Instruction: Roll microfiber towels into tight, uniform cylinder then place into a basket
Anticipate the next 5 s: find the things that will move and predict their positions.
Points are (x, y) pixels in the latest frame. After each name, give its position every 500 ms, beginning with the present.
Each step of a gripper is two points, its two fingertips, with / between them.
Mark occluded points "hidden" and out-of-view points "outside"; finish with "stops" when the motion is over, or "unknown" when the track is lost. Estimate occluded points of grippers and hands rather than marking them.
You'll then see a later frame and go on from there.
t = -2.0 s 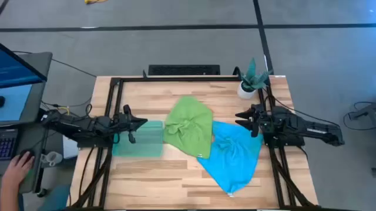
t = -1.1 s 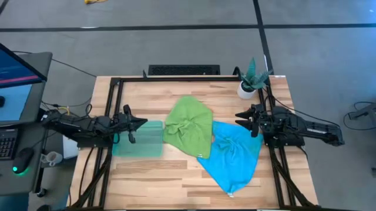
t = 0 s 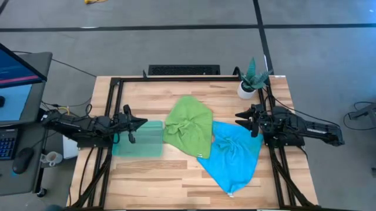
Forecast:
robot's left gripper: (148, 120)/(148, 120) (148, 120)/(148, 120) (148, 120)/(148, 120) (148, 120)/(148, 120) (148, 120)/(148, 120) (148, 120)/(148, 120) (148, 120)/(148, 120) (148, 120)/(148, 120) (149, 122)/(149, 122) (149, 126)/(149, 129) (149, 123)/(149, 130)

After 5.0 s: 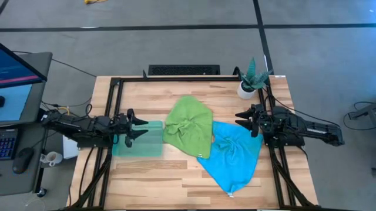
robot's left gripper: (149, 123)/(149, 130) (145, 115)/(145, 123) (152, 113)/(153, 122) (175, 127)/(175, 136) (185, 141)/(184, 149) (189, 148)/(187, 156) (189, 150)/(187, 158) (188, 145)/(187, 152) (186, 137)/(187, 145) (176, 143)/(175, 151) (174, 139)/(174, 146)

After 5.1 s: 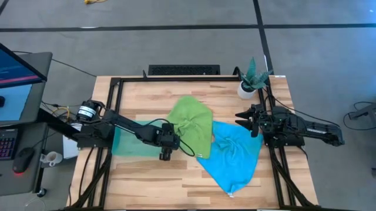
robot's left gripper: (175, 140)/(174, 147) (180, 141)/(179, 148) (181, 143)/(181, 150) (183, 148)/(183, 151) (187, 154)/(187, 155) (186, 155)/(186, 155) (188, 152)/(188, 152) (191, 149)/(191, 149) (190, 151)/(190, 151) stops
robot's right gripper: (235, 121)/(235, 115) (235, 121)/(235, 115) (235, 121)/(235, 115) (235, 121)/(235, 115) (235, 121)/(235, 115) (235, 121)/(235, 114) (235, 120)/(235, 114) (236, 119)/(236, 113) (234, 124)/(233, 118) (230, 130)/(229, 122) (232, 131)/(229, 122)

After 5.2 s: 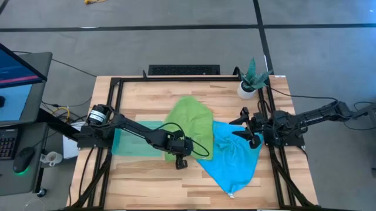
robot's right gripper: (232, 133)/(229, 123) (222, 146)/(219, 136) (214, 160)/(211, 150) (211, 164)/(208, 155) (211, 163)/(209, 154) (211, 162)/(209, 153) (211, 162)/(209, 153) (210, 160)/(209, 155) (210, 158)/(210, 158) stops

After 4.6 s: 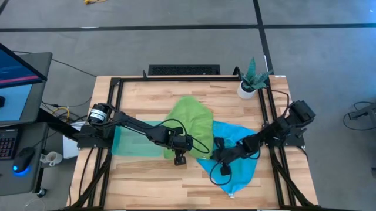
green microfiber towel: (189, 130) (190, 130) (191, 130) (191, 130) (191, 131) (191, 131) (191, 131) (192, 131) (193, 131) (195, 124) (202, 109)
robot's left gripper: (187, 149)/(187, 149) (187, 149)/(187, 149) (190, 151)/(190, 154) (185, 161)/(185, 165) (182, 159)/(183, 164) (180, 159)/(180, 166) (176, 157)/(177, 164) (178, 159)/(178, 159) (180, 153)/(180, 153) (176, 132)/(176, 132) (174, 99)/(174, 99)
robot's right gripper: (210, 159)/(210, 159) (213, 157)/(213, 157) (217, 152)/(217, 151) (221, 148)/(221, 148) (221, 148)/(221, 148) (221, 148)/(221, 148) (221, 149)/(221, 149) (222, 151)/(222, 150) (222, 153)/(222, 153) (223, 134)/(223, 134) (235, 102)/(235, 102)

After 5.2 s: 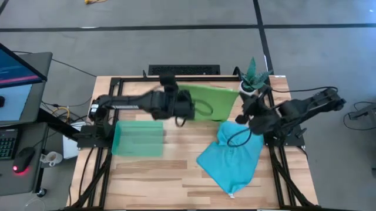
green microfiber towel: (207, 102) (206, 93) (207, 101) (207, 96) (207, 87) (207, 85) (201, 106) (199, 131) (196, 133) stops
robot's left gripper: (176, 82)/(176, 83) (182, 82)/(182, 83) (182, 91)/(182, 91) (176, 77)/(176, 77) (176, 67)/(176, 67) (176, 61)/(176, 61) (176, 118)/(176, 118) (178, 142)/(178, 142) (172, 140)/(172, 140) (170, 130)/(170, 130) (174, 134)/(174, 134)
robot's right gripper: (240, 92)/(240, 92) (238, 87)/(239, 87) (242, 84)/(242, 84) (242, 83)/(242, 83) (246, 72)/(246, 72) (241, 71)/(241, 71) (233, 112)/(233, 112) (230, 140)/(230, 140) (229, 133)/(229, 133) (228, 120)/(228, 120) (229, 126)/(229, 126)

